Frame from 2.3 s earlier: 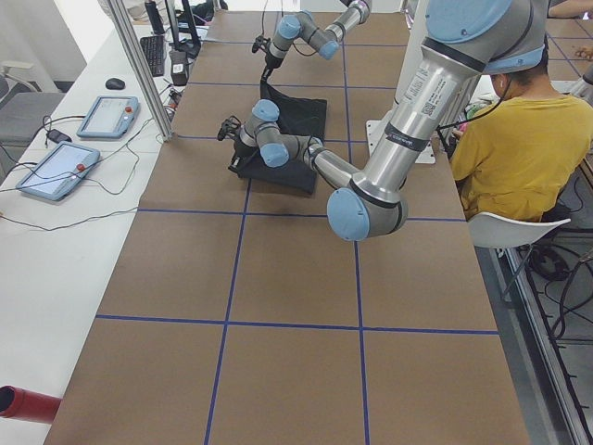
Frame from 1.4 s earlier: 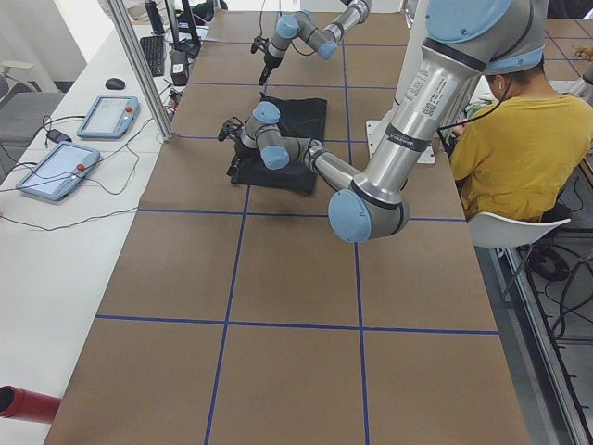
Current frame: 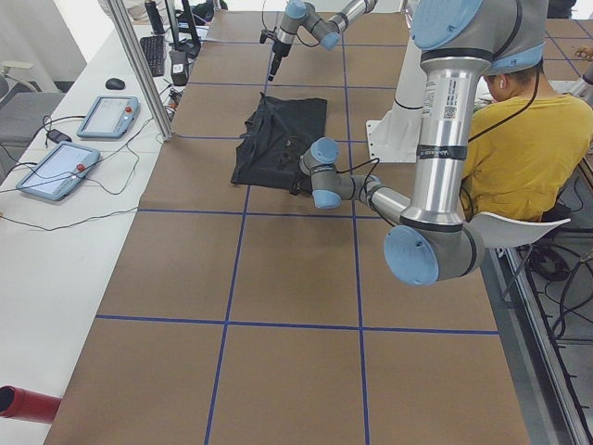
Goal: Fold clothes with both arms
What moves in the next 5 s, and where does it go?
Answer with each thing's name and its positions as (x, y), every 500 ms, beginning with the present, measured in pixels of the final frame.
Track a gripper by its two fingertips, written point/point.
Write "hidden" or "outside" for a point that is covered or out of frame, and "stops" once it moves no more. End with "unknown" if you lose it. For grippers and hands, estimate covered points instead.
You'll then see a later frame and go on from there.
black garment: (281, 145) (281, 145) (281, 145) (280, 146) (278, 150) (276, 153) (266, 160) (255, 168) (247, 173) stops
robot's left gripper: (290, 189)/(296, 168) (302, 192)/(308, 172) (304, 194)/(310, 174) (306, 188)/(308, 181) (307, 186)/(308, 185) (286, 201)/(286, 200) (232, 216)/(232, 216) (185, 207)/(185, 206) (166, 203)/(174, 196) (164, 213)/(184, 197) (169, 216)/(187, 198)
robot's right gripper: (270, 81)/(273, 73) (270, 81)/(273, 72) (270, 80)/(273, 72) (270, 81)/(273, 72) (270, 80)/(273, 72) (270, 81)/(273, 72) (270, 81)/(273, 73) (270, 82)/(272, 73) (269, 84)/(271, 75) (256, 100)/(262, 92) (257, 121)/(264, 114)

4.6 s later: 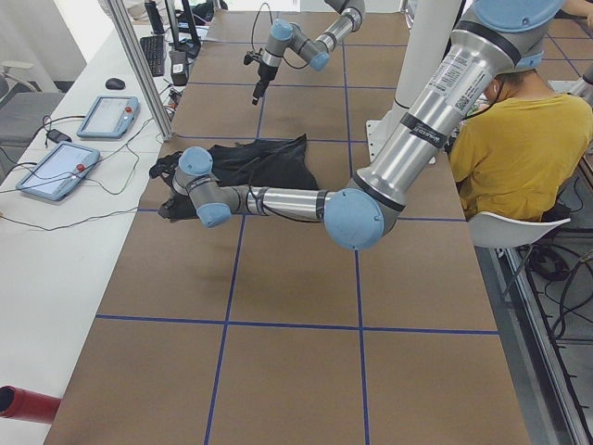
robot's left gripper: (167, 214)/(186, 198) (170, 216)/(187, 198) (174, 219)/(190, 201) (175, 221)/(192, 202) stops
robot's right gripper: (255, 106)/(261, 98) (257, 128)/(265, 120) (258, 137)/(263, 131) (256, 138)/(261, 132) (255, 143)/(260, 137) (257, 145)/(262, 140) (258, 145)/(262, 139) (258, 145)/(262, 139) (258, 143)/(259, 142) (259, 141)/(259, 140) (276, 129)/(276, 129)

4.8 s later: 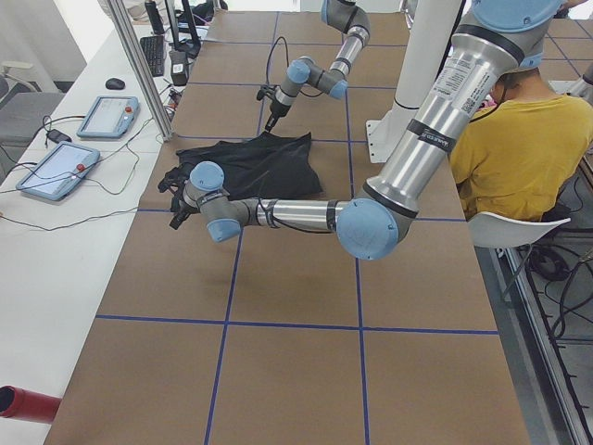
black garment: (249, 171) (256, 164) (263, 158) (266, 155) (266, 155) (266, 155) (266, 155) (266, 154) (267, 153) (268, 152) (269, 149)
robot's right gripper: (265, 135)/(265, 135) (285, 124)/(285, 123) (284, 120)/(285, 119) (280, 122)/(284, 114) (283, 137)/(288, 125) (287, 138)/(289, 132) (288, 136)/(289, 132) (287, 133)/(287, 133) (287, 123)/(287, 123) (295, 115)/(295, 115) (295, 115)/(296, 109)

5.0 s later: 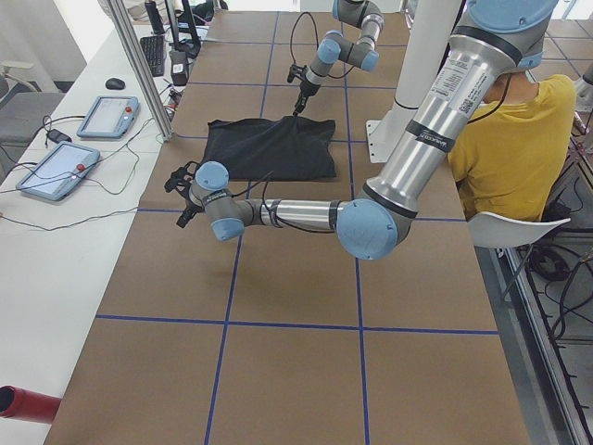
robot's left gripper: (183, 222)/(199, 203) (184, 222)/(200, 203) (184, 222)/(200, 203) (186, 220)/(200, 200) (186, 219)/(201, 200) (186, 219)/(201, 200) (186, 219)/(201, 200) (186, 219)/(201, 200) (186, 218)/(201, 199) (190, 209)/(204, 189) (233, 182)/(243, 160)
robot's right gripper: (295, 116)/(297, 109) (306, 121)/(310, 109) (310, 123)/(312, 116) (306, 117)/(306, 117) (308, 121)/(309, 116) (312, 126)/(315, 117) (312, 124)/(313, 121) (310, 119)/(310, 119) (312, 115)/(312, 115) (311, 115)/(313, 109) (306, 105)/(309, 94)

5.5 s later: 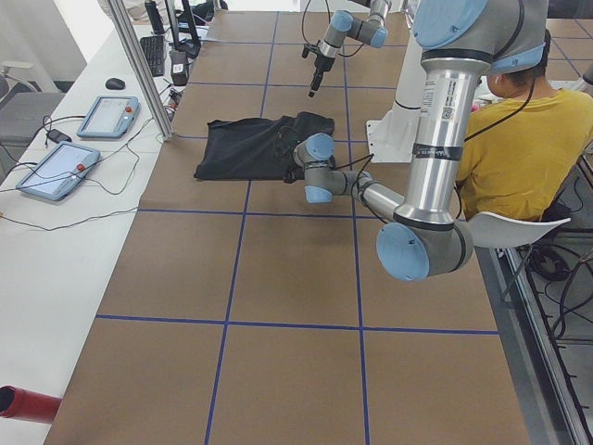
robot's left gripper: (284, 176)/(287, 154) (316, 179)/(312, 157) (325, 176)/(319, 155) (327, 176)/(321, 156) (327, 175)/(322, 159) (328, 173)/(325, 162) (329, 167)/(329, 166) stops
robot's right gripper: (310, 97)/(312, 88) (311, 94)/(313, 86) (311, 94)/(312, 86) (311, 93)/(312, 86) (311, 93)/(312, 86) (310, 93)/(312, 86) (309, 94)/(311, 87) (300, 109)/(307, 104) (306, 121)/(315, 117) (311, 128)/(319, 123) (310, 132)/(319, 127)

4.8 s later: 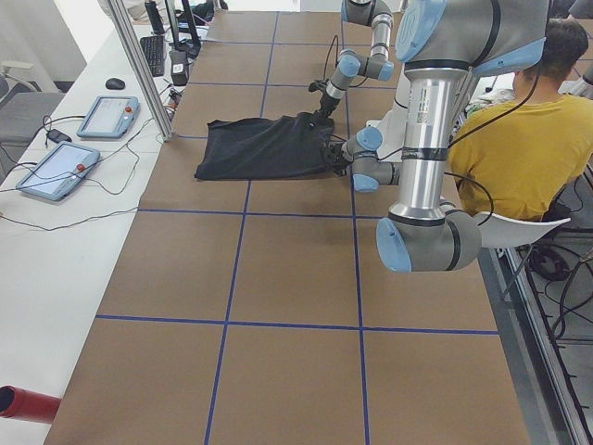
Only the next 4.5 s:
black garment: (270, 147) (269, 148) (269, 148) (271, 146) (274, 144) (285, 139) (296, 135) (299, 134) (293, 135) (287, 136)
robot's left gripper: (329, 166)/(328, 166) (329, 166)/(328, 166) (329, 166)/(328, 166) (329, 163)/(329, 162) (336, 143)/(336, 143) (352, 125)/(352, 125) (349, 124)/(348, 123) (325, 123)/(325, 122) (300, 126)/(300, 126) (276, 135)/(276, 135)
robot's right gripper: (311, 130)/(320, 125) (309, 133)/(319, 128) (311, 132)/(313, 131) (310, 128)/(311, 127) (326, 114)/(327, 114) (356, 95)/(356, 94) (339, 88)/(339, 87) (321, 91)/(321, 91) (304, 94)/(304, 93) (288, 101)/(289, 100)

